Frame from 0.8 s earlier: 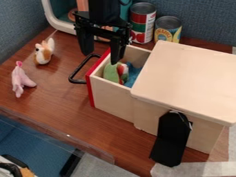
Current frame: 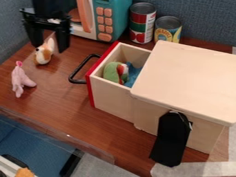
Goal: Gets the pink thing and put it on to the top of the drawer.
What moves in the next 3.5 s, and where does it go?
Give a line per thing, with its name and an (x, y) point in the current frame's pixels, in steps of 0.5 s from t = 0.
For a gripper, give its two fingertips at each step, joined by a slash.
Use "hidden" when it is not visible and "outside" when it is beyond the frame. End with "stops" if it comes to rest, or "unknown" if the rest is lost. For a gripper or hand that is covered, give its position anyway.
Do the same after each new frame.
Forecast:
pink plush toy: (21, 79) (21, 79) (21, 79) (29, 77) (51, 53) (116, 33) (157, 50) (173, 69)
black robot gripper: (38, 47)/(62, 52) (9, 64)/(32, 69) (7, 80)/(27, 81) (19, 81)/(32, 82) (41, 53)/(54, 55) (107, 33)/(118, 36) (147, 50)/(160, 53) (159, 68)/(179, 73)

